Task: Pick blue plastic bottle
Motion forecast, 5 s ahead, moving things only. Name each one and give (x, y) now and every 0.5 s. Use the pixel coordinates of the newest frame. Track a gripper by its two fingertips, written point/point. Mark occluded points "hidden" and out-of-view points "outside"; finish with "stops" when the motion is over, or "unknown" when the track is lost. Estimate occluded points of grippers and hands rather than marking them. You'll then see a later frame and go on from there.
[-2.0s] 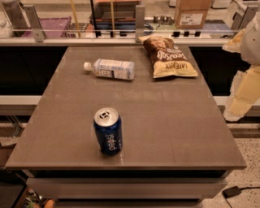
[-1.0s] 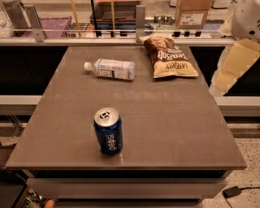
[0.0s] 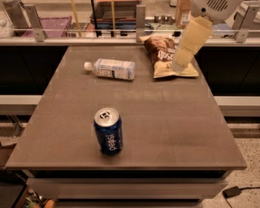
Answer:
robot gripper: (177, 69)/(189, 17) (156, 61)/(169, 14) (133, 54)/(145, 13) (128, 55)/(139, 16) (123, 56)/(134, 19) (116, 59)/(128, 24) (109, 66)/(120, 34) (105, 72)/(117, 41) (103, 76)/(115, 47) (102, 79)/(114, 51) (102, 82)/(114, 55)

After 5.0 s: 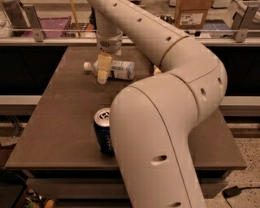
clear blue plastic bottle: (111, 69) (109, 70) (108, 72) (107, 71) (107, 71) (110, 64) (112, 55) (108, 48) (105, 40) (102, 34) (100, 32)
robot gripper: (102, 82)/(114, 55) (102, 81)/(111, 60) (103, 80)/(108, 64) (103, 80)/(108, 64) (103, 80)/(108, 64) (106, 73)/(110, 58) (107, 65)/(111, 49) (103, 57)/(108, 42) (99, 49)/(105, 35) (96, 44)/(101, 30) (93, 42)/(99, 29)

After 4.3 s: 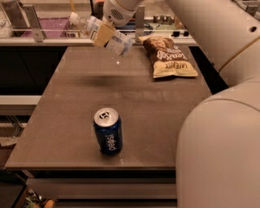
clear blue plastic bottle: (102, 35) (101, 33) (99, 31) (97, 31) (97, 34) (97, 36) (96, 39) (96, 40) (97, 44) (98, 46) (98, 49)
robot gripper: (97, 44)/(102, 31) (94, 42)/(100, 30) (91, 40)/(97, 28) (88, 40)/(94, 29) (87, 42)/(93, 32) (86, 43)/(92, 34) (85, 45)/(91, 35) (85, 46)/(91, 37) (86, 49)/(92, 40) (87, 51)/(93, 42) (88, 53)/(94, 44)

